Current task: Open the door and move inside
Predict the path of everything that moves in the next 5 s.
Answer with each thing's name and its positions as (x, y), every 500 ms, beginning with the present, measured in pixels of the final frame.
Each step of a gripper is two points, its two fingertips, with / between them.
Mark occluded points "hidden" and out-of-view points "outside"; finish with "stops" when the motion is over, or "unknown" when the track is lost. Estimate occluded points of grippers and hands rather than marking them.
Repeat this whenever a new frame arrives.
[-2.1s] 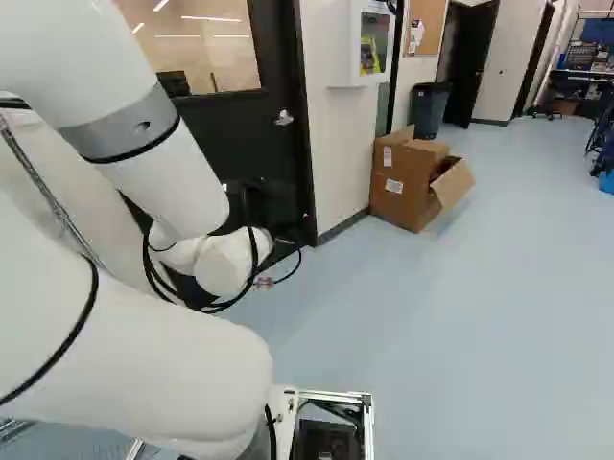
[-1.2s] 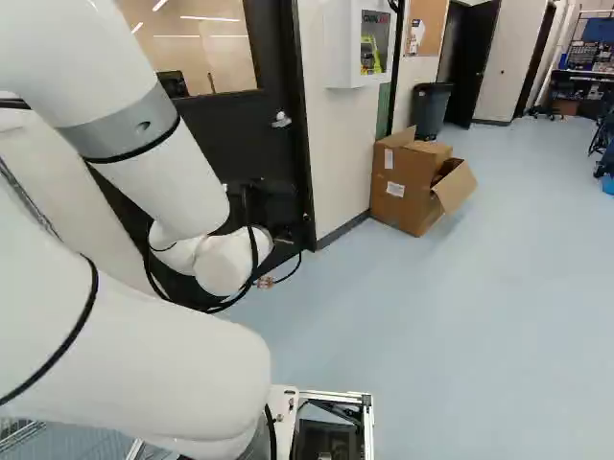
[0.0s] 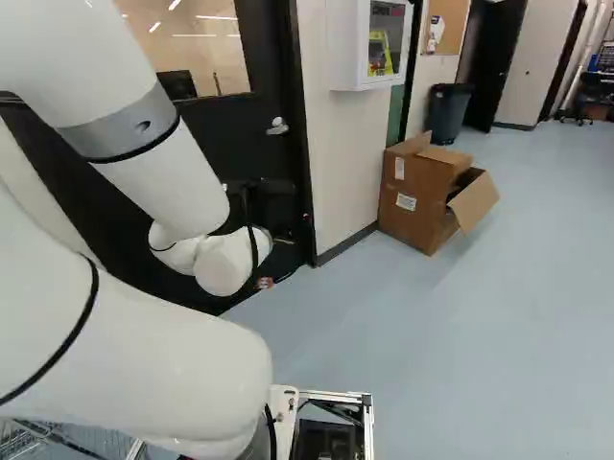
black door with window and lever handle: (179, 138) (204, 140) (229, 141) (231, 142) (205, 143) (194, 144) stops
black robot gripper: (302, 217)/(309, 219) (302, 217)/(309, 219) (302, 217)/(309, 219) (302, 217)/(309, 219) (302, 217)/(309, 219) (302, 215)/(309, 218) (302, 212)/(309, 215) (302, 198)/(309, 201) (303, 183)/(310, 186) (304, 168)/(311, 171) (303, 154)/(310, 157)

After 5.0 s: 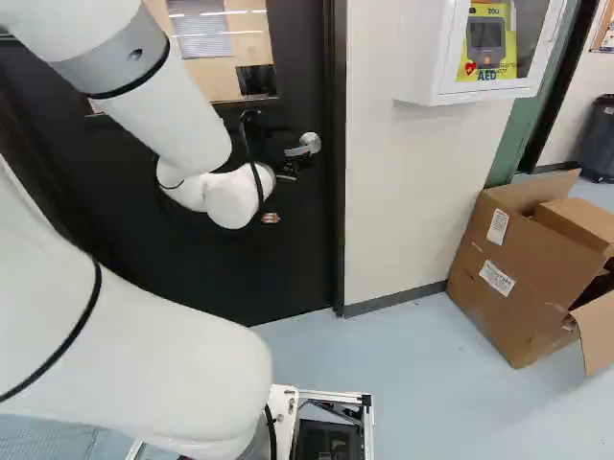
black robot gripper: (303, 154)/(310, 157) (303, 142)/(310, 145) (301, 138)/(308, 140) (296, 140)/(302, 141) (291, 140)/(297, 141) (291, 148)/(297, 149) (292, 158)/(299, 159) (295, 168)/(301, 168) (295, 174)/(302, 175) (297, 173)/(304, 174) (299, 165)/(306, 167)

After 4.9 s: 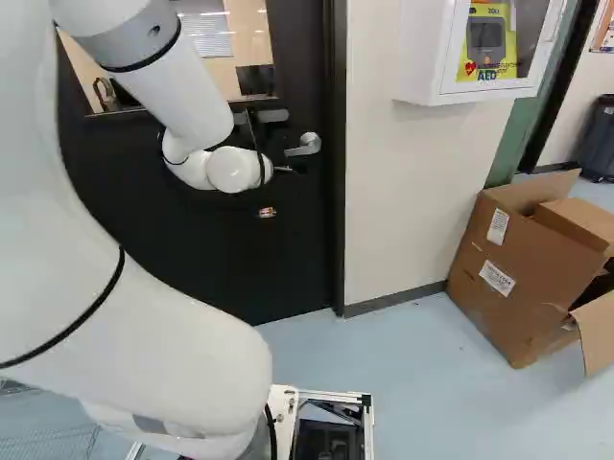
black robot gripper: (299, 168)/(306, 170) (299, 155)/(306, 157) (299, 144)/(306, 145) (300, 138)/(307, 139) (302, 142)/(309, 144) (304, 151)/(310, 153) (305, 162)/(312, 164) (307, 167)/(314, 169) (305, 170)/(311, 173) (298, 173)/(304, 177) (292, 172)/(298, 176)

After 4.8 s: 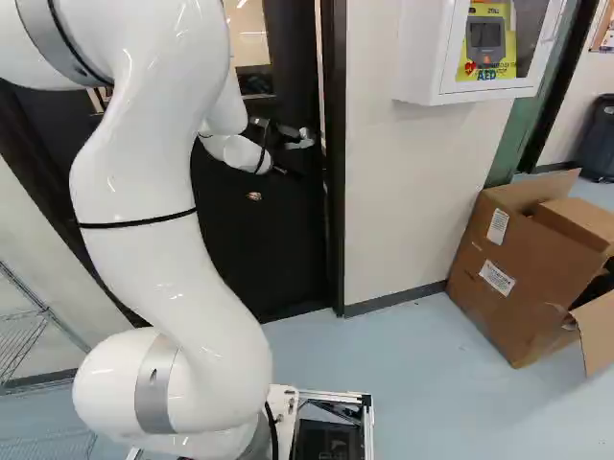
black door with window and lever handle: (190, 142) (188, 141) (186, 140) (184, 139) (181, 138) (177, 137) (174, 136) stops
black robot gripper: (296, 173)/(301, 177) (288, 171)/(294, 173) (276, 167)/(282, 169) (264, 163)/(270, 165) (255, 160)/(261, 161) (249, 156)/(255, 157) (247, 155)/(252, 156) (249, 156)/(255, 157) (254, 160)/(260, 161) (261, 165)/(267, 167) (270, 171)/(276, 174)

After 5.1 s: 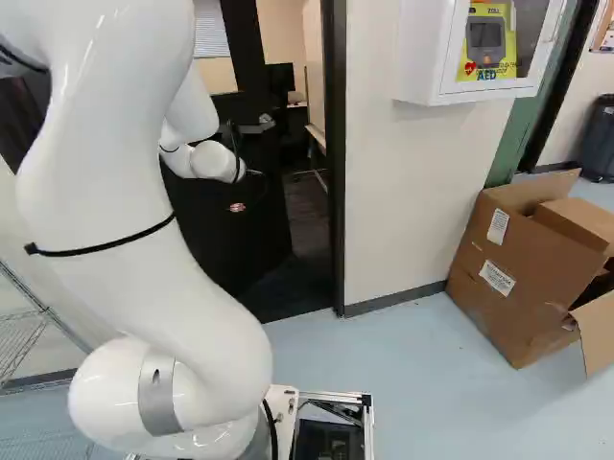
black door with window and lever handle: (172, 136) (172, 136) (172, 136) (172, 136) (172, 139) (171, 142) (176, 145) (184, 149) (187, 155) (185, 159) (184, 161)

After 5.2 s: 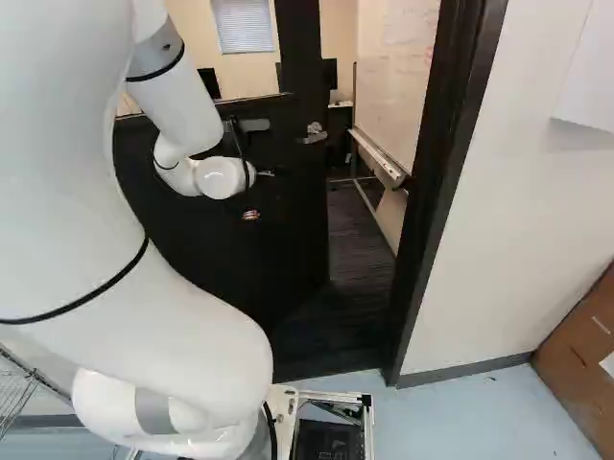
black door with window and lever handle: (183, 162) (183, 162) (178, 160) (169, 159) (160, 158) (152, 157) (142, 157) (132, 158) (125, 160) (121, 161) (119, 161)
black robot gripper: (282, 170)/(289, 172) (279, 168)/(286, 170) (270, 164)/(277, 166) (259, 161)/(266, 163) (248, 157)/(254, 159) (237, 154)/(243, 156) (226, 151)/(233, 153) (214, 149)/(221, 151) (206, 149)/(213, 151) (204, 149)/(211, 151) (213, 149)/(220, 151)

